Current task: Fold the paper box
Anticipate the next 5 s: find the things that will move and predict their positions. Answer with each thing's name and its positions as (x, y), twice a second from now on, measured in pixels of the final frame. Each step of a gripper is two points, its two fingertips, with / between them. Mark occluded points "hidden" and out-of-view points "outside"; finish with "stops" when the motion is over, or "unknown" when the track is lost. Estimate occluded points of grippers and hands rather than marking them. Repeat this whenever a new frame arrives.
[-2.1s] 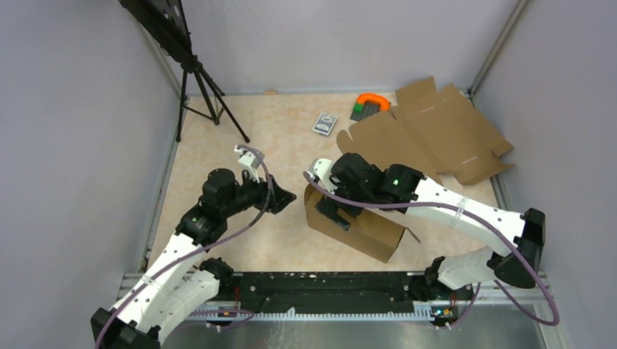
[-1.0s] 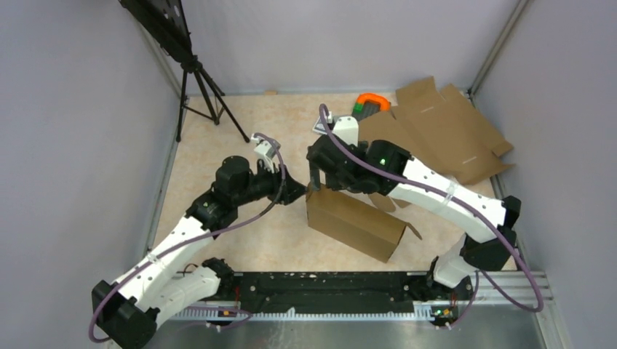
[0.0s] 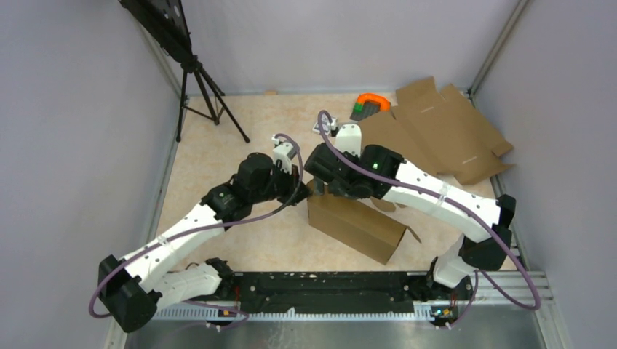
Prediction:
robot's right gripper: (323, 184)/(354, 181) (322, 189)/(352, 183) (337, 183)/(352, 169) (320, 190)/(327, 178) (322, 188)/(323, 187) stops

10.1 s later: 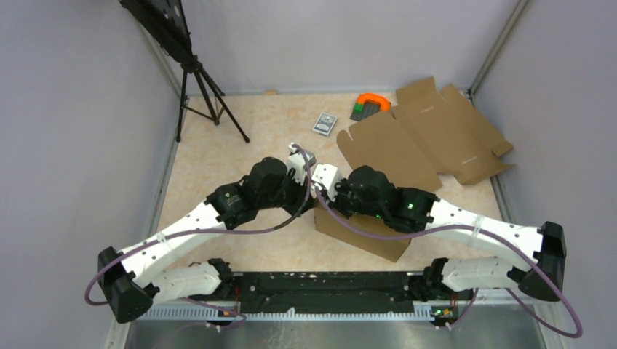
brown cardboard box: (364, 224) (364, 224) (364, 224) (365, 224) (365, 224) (365, 224) (365, 224) (365, 223) (361, 220) (360, 216) (356, 212)
robot's left gripper: (315, 203)/(316, 204) (314, 201)/(317, 203) (316, 201)/(316, 201) (312, 196)/(318, 200) (303, 189)/(316, 199) (315, 180)/(330, 201) (284, 189)/(305, 201) (285, 204)/(303, 206) (295, 193)/(312, 194) (293, 188)/(311, 187) (292, 186)/(309, 185)
robot's right gripper: (324, 200)/(324, 200) (323, 200)/(323, 200) (323, 200)/(323, 200) (329, 218)/(342, 193) (352, 216)/(372, 193) (393, 230)/(423, 221) (409, 233)/(439, 235) (403, 239)/(424, 239) (385, 237)/(405, 235) (390, 223)/(411, 226) (383, 215)/(404, 216)

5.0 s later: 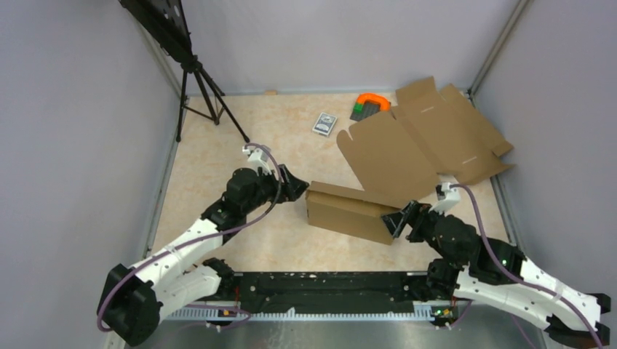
brown cardboard box: (356, 212) (341, 208) (338, 209) stops
robot's left gripper: (291, 185)/(308, 184) (269, 184)/(289, 182) (255, 191)/(277, 190) (264, 194)/(284, 201) (271, 191)/(289, 200) (279, 188)/(289, 193) (286, 189)/(293, 192) (286, 187)/(291, 189) stops
robot's right gripper: (382, 215)/(403, 216) (363, 215)/(384, 212) (387, 219)/(406, 215) (383, 217)/(403, 207) (380, 210)/(393, 200) (382, 207)/(392, 199) (382, 211)/(395, 202) (389, 205)/(395, 202) (386, 200)/(386, 200) (378, 211)/(387, 209) (383, 205)/(393, 205)

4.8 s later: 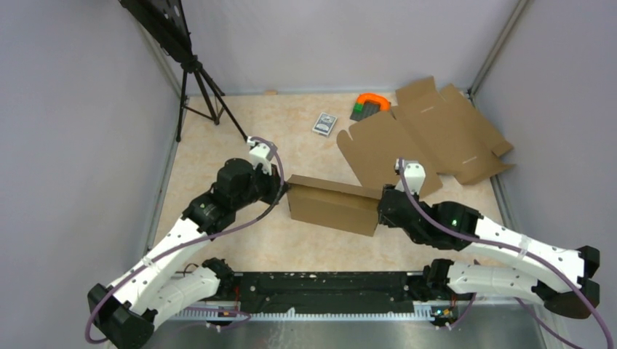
robot's left gripper: (289, 185)/(289, 185) (289, 184)/(289, 185) (288, 184)/(289, 184) (288, 183)/(288, 184) (289, 184)/(290, 184) (287, 183)/(292, 184) (271, 193)/(284, 196) (307, 210)/(313, 214) (350, 210)/(350, 210) (353, 206)/(353, 206) (357, 206)/(357, 206)
robot's right gripper: (380, 206)/(390, 206) (396, 206)/(406, 207) (387, 207)/(400, 204) (385, 203)/(402, 198) (388, 199)/(388, 199) (384, 202)/(384, 202) (381, 205)/(381, 205) stops

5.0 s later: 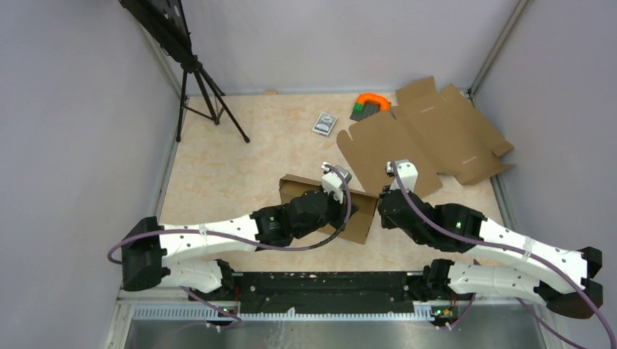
robot's left gripper: (358, 206)/(358, 206) (360, 208)/(360, 208) (364, 211)/(364, 211) stops

